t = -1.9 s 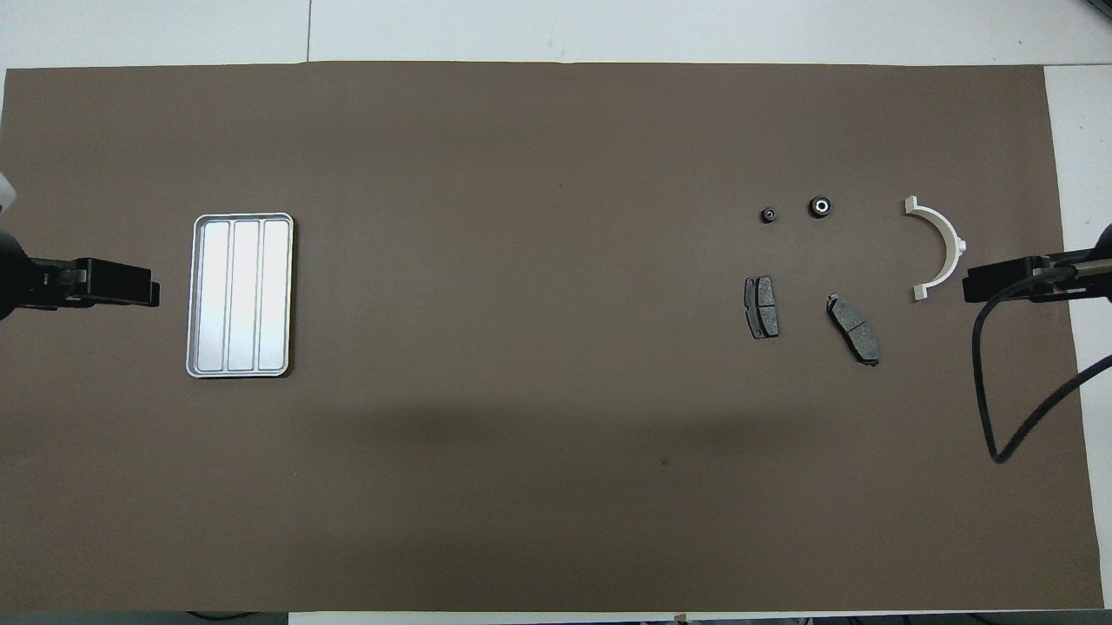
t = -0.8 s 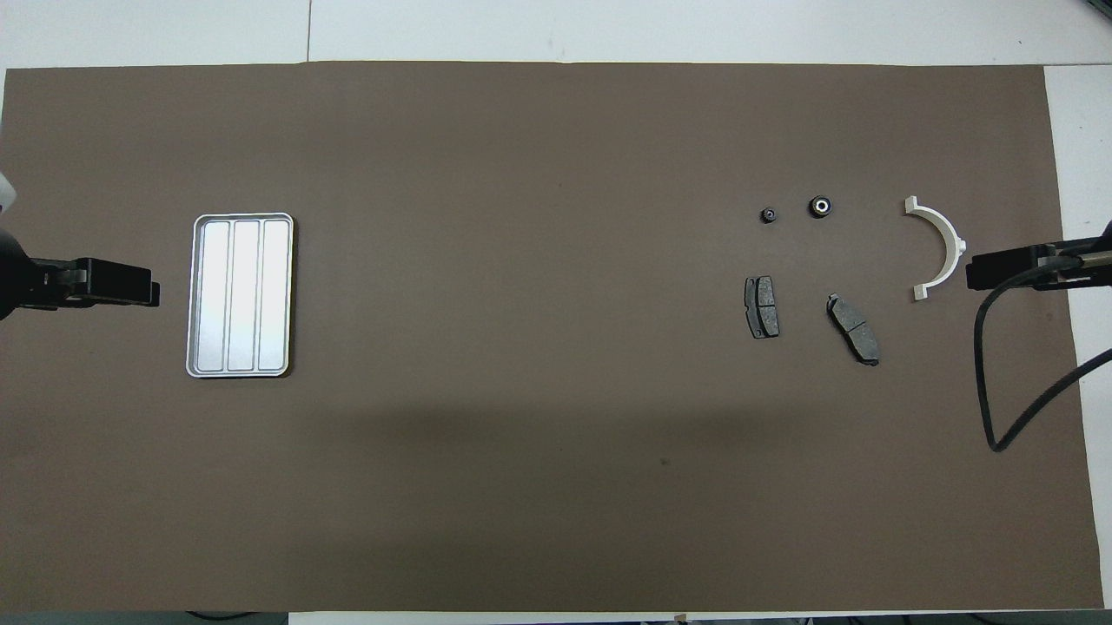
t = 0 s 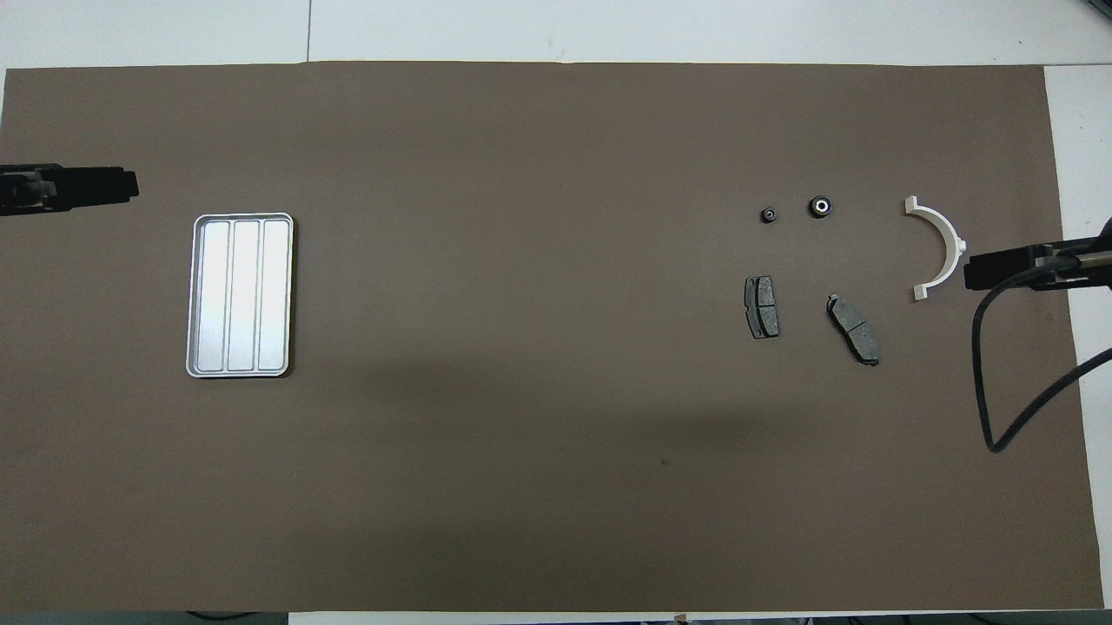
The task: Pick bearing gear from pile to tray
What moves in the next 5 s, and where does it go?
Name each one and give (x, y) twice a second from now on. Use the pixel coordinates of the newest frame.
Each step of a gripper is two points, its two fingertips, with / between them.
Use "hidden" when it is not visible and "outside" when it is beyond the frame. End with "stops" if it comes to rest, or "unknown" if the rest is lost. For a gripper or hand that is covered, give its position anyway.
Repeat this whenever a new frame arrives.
robot's left gripper: (123, 182)/(24, 188) (84, 86)/outside (43, 34)/outside outside outside outside (93, 117)/outside (129, 248)/(29, 253) (131, 301)/(31, 306) (130, 308)/(30, 313) (116, 324)/(15, 330)
robot's right gripper: (1074, 269)/(972, 276) (1072, 266)/(971, 278) (1069, 268)/(968, 280) (1030, 258)/(936, 265) (953, 233)/(874, 227) (875, 214)/(810, 205) (855, 216)/(797, 204) (851, 218)/(793, 207) (850, 208)/(793, 193) (843, 209)/(792, 193) (828, 204)/(798, 194)

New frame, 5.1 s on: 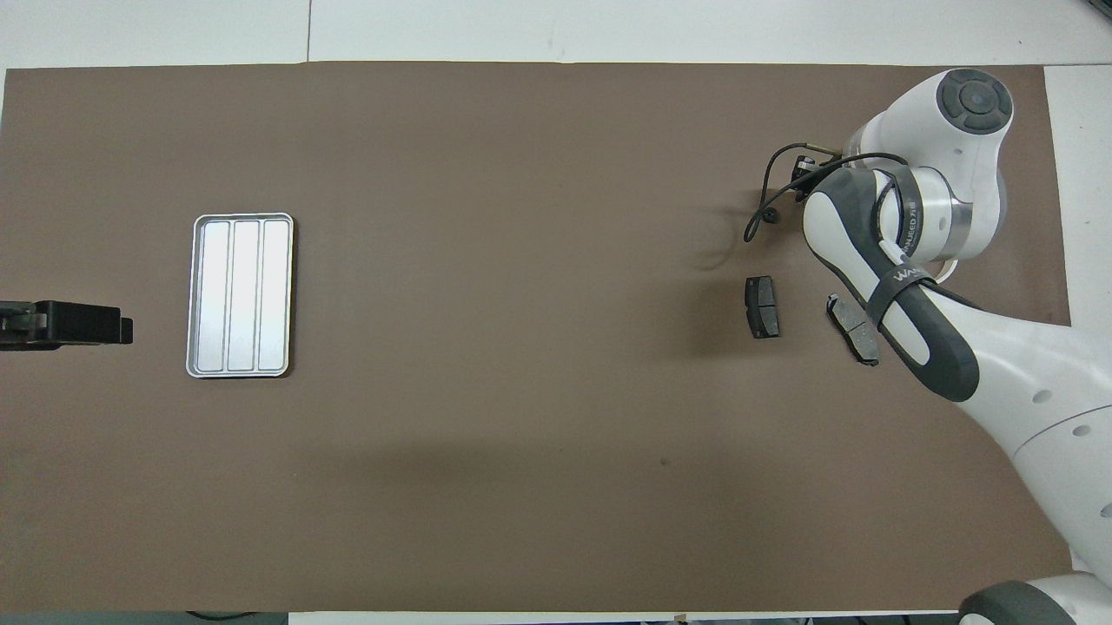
larger black bearing gear: hidden hidden hidden (849, 196) (859, 197) (763, 221) (632, 273) hidden hidden hidden hidden
robot's left gripper: (120, 329)/(19, 335) (161, 353)/(70, 358) (167, 346)/(81, 355) (208, 328)/(129, 335) (228, 322)/(151, 328) (212, 321)/(135, 327) (91, 336)/(12, 344) (12, 353)/outside (15, 354)/outside (20, 353)/outside (51, 341)/outside
robot's right gripper: (827, 204)/(797, 194) (827, 201)/(807, 194) (833, 197)/(812, 190) (865, 190)/(840, 183) (883, 192)/(854, 185) (776, 221)/(745, 212) (648, 270)/(621, 258) (583, 311)/(560, 299) (566, 341)/(544, 331) (531, 368)/(511, 359) (530, 367)/(511, 358)

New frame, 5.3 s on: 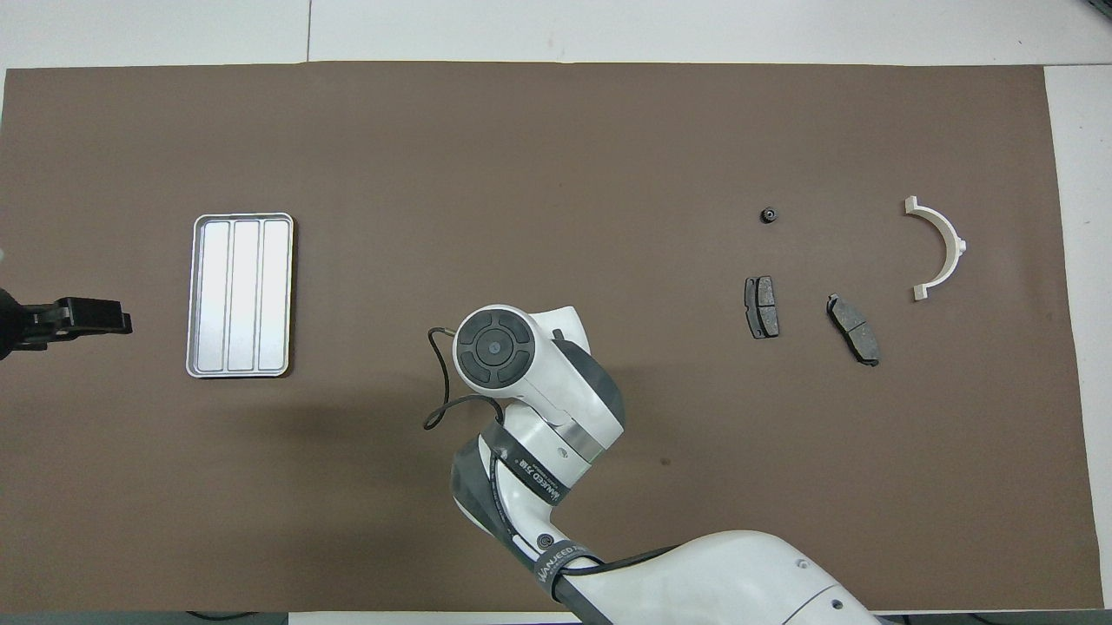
robot's left gripper: (121, 322)/(41, 338) (217, 310)/(138, 328) (360, 304)/(286, 323) (481, 292)/(414, 312) (529, 317)/(465, 337) (544, 351)/(483, 369) (555, 363)/(495, 380) (543, 365)/(484, 382) (542, 363)/(485, 380) (541, 364)/(489, 379) (527, 367)/(505, 374)
robot's right gripper: (534, 368)/(505, 354) (571, 334)/(513, 302) (692, 249)/(621, 224) (818, 202)/(746, 184) (848, 191)/(781, 179) (821, 189)/(759, 179) (801, 201)/(743, 190) (794, 212)/(743, 197) (792, 219)/(745, 205) (789, 221)/(748, 209) (774, 215)/(760, 211)

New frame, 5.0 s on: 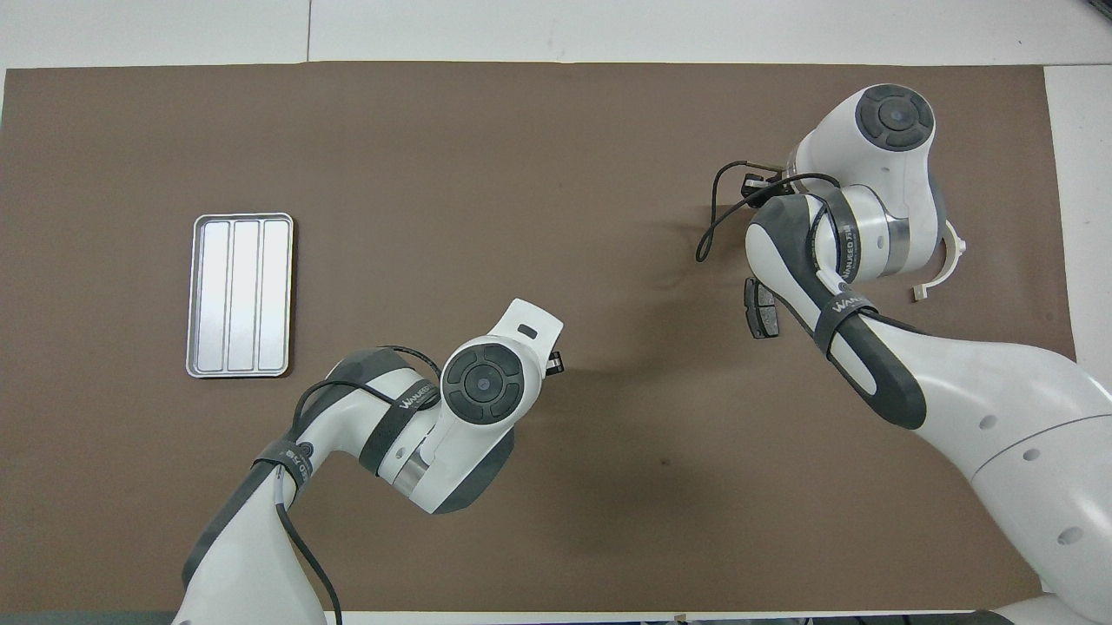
robot's left gripper: (528, 367)/(505, 374) (517, 354)/(494, 359) (348, 296)/(322, 300) (182, 312)/(156, 311) (189, 325)/(164, 324) (234, 314)/(211, 314) (248, 321)/(226, 322) (254, 324)/(226, 325) (260, 324)/(214, 325) (251, 301)/(200, 302) (271, 292)/(219, 298)
robot's right gripper: (774, 215)/(760, 211) (774, 215)/(760, 211) (794, 210)/(779, 206) (830, 200)/(812, 196) (805, 210)/(785, 207) (713, 243)/(693, 237) (601, 276)/(583, 266) (542, 302)/(526, 293) (532, 315)/(516, 306) (505, 335)/(492, 327) (507, 335)/(494, 327)

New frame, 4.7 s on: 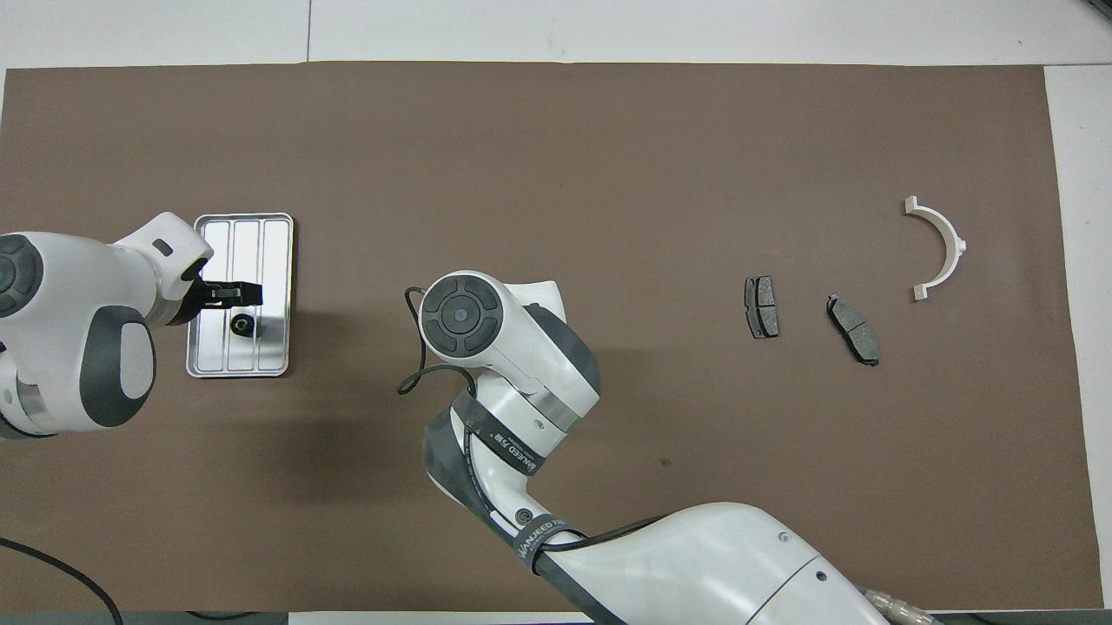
robot's left gripper: (252, 295)/(201, 298) (272, 291)/(221, 298) (304, 289)/(253, 298) (313, 288)/(263, 300) (405, 300)/(354, 315) (472, 309)/(423, 328) (515, 320)/(467, 338) (516, 335)/(469, 352) (527, 332)/(480, 349) stops
robot's right gripper: (506, 335)/(493, 327) (511, 336)/(499, 328) (516, 339)/(496, 326) (530, 344)/(478, 312) (573, 286)/(515, 253) (710, 199)/(638, 184) (817, 167)/(739, 166) (853, 162)/(773, 167) (865, 161)/(785, 170) (896, 168)/(816, 179) (902, 166)/(820, 178)

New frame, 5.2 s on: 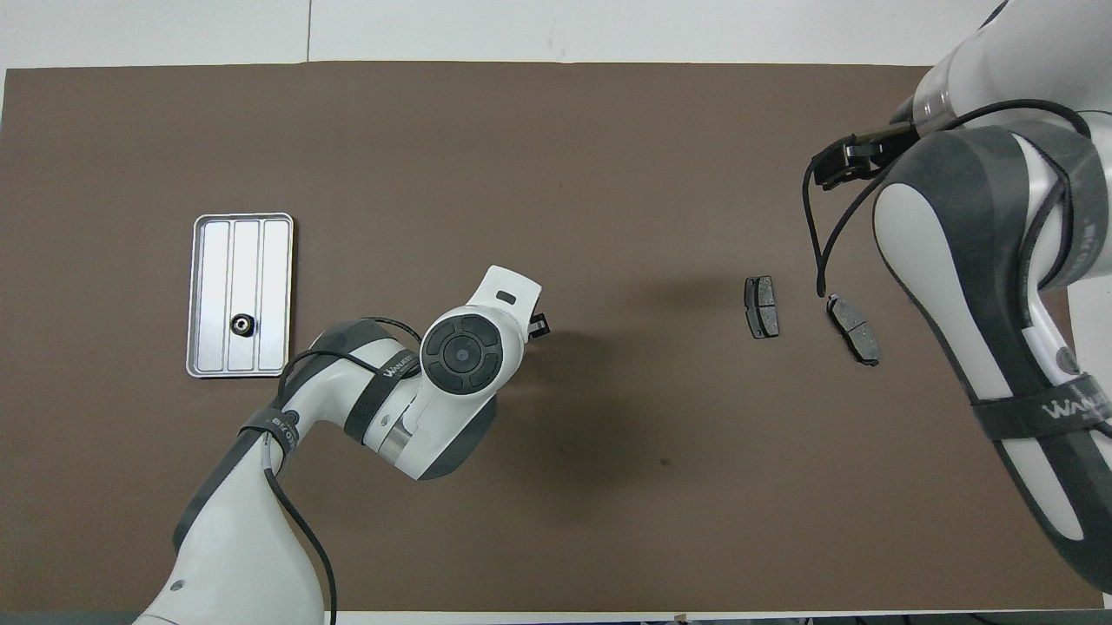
robot's left gripper: (522, 328)/(483, 343) (508, 327)/(493, 333) (418, 272)/(402, 276) (222, 258)/(204, 259) (221, 269)/(205, 269) (240, 267)/(224, 268) (247, 272)/(231, 273) (254, 272)/(222, 273) (251, 254)/(200, 256) (188, 225)/(121, 237) (164, 291)/(85, 304)
robot's right gripper: (909, 168)/(826, 180) (968, 192)/(875, 202) (1031, 218)/(927, 227) (1052, 237)/(948, 242) (1029, 228)/(931, 231) (1034, 222)/(936, 224) (1040, 223)/(944, 223) (1044, 238)/(947, 238) stops

